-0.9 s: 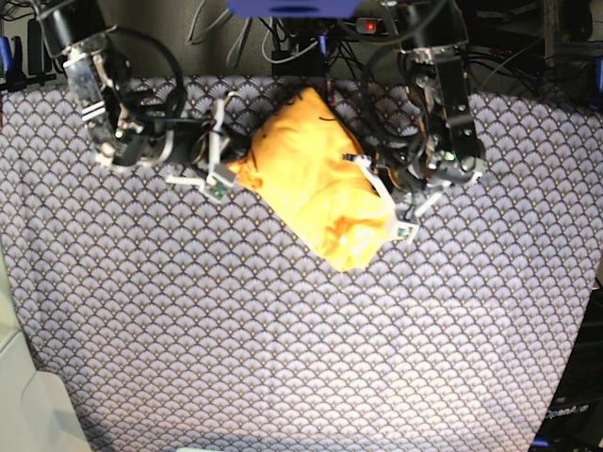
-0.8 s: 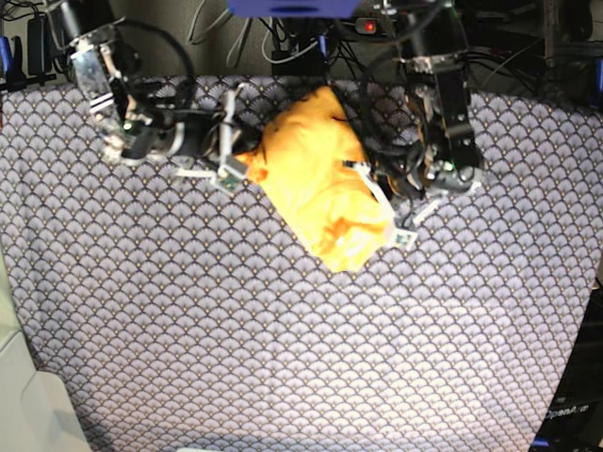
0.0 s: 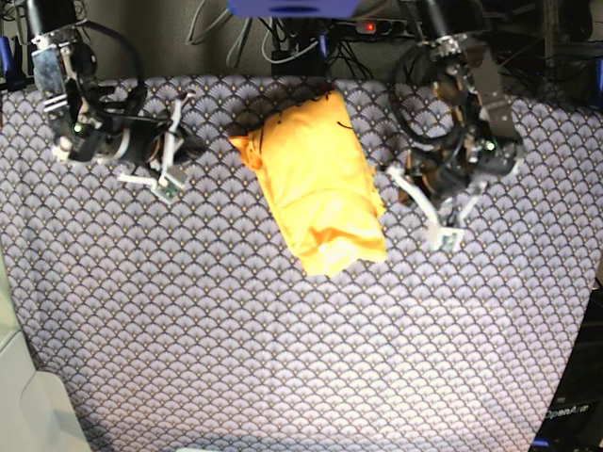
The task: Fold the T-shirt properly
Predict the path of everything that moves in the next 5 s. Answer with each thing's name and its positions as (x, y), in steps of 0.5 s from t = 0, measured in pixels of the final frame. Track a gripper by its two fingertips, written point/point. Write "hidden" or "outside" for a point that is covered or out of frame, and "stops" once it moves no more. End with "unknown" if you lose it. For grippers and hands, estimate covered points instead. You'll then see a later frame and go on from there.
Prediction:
yellow T-shirt: (316, 182) (309, 191) (305, 198) stops
robot's left gripper: (393, 200)/(392, 200) (358, 199)/(358, 199) (341, 227)/(341, 227) (431, 198)/(431, 198) (482, 119)/(482, 119) (497, 109)/(497, 109) (495, 115)/(495, 115) (495, 116)/(495, 116) (488, 115)/(488, 115) (483, 121)/(483, 121) (484, 111)/(484, 111)
robot's right gripper: (205, 147)/(204, 148) (217, 173)/(216, 174) (241, 129)/(240, 130) (205, 169)/(204, 170) (282, 233)/(281, 234) (326, 233)/(325, 234) (338, 223)/(337, 224) (337, 248)/(336, 249) (308, 260)/(307, 261) (328, 197)/(328, 199) (295, 156)/(294, 157)

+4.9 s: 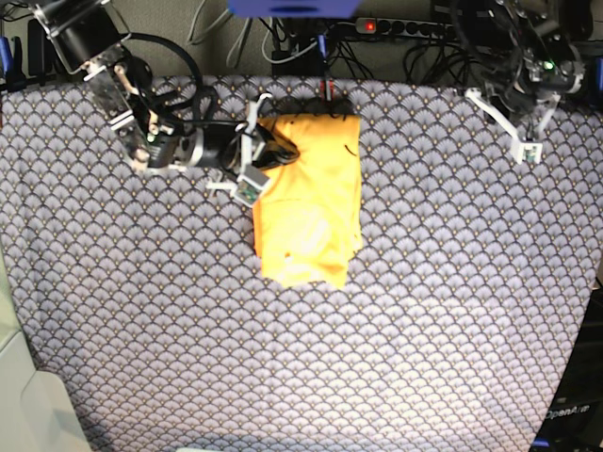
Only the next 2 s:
robot's left gripper: (485, 116)/(484, 116) (486, 112)/(486, 112) (494, 79)/(494, 79) (409, 11)/(409, 11) outside
robot's right gripper: (296, 155)/(295, 156) (288, 161)/(287, 163) (178, 95)/(177, 96) (87, 14)/(86, 14) outside

